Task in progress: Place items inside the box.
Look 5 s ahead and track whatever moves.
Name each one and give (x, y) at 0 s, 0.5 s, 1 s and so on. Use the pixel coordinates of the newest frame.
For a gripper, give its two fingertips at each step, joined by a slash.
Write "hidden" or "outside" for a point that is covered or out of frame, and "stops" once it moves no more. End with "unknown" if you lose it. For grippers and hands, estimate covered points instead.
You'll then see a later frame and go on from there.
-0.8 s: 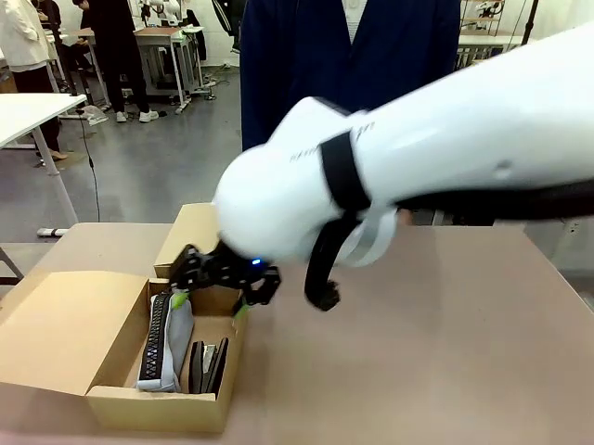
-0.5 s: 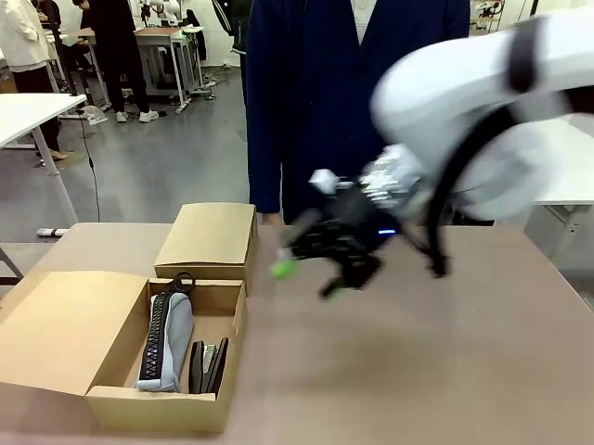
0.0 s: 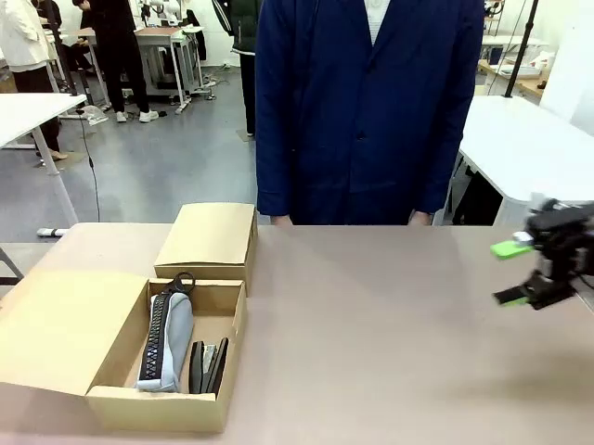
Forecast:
robot's left gripper: outside outside outside outside outside outside outside outside outside outside (10, 360)/(40, 328)
robot's right gripper: (496, 301)/(493, 255) (526, 317)/(533, 271) (522, 309)/(530, 263) stops

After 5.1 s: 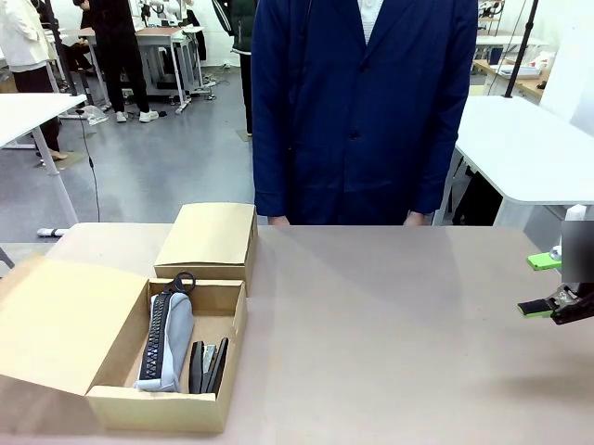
cardboard box with hinged lid: (128, 345) (129, 335) (148, 336) (170, 350) stops
robot's left gripper: (14, 354)/(45, 322) outside/(42, 278) (95, 299)/(124, 268) (161, 311)/(176, 286) (163, 300)/(176, 274) (167, 291)/(176, 258) (163, 303)/(175, 266) (179, 307)/(190, 269) (185, 320)/(197, 282) (162, 307)/(170, 277) (88, 258)/(87, 267)

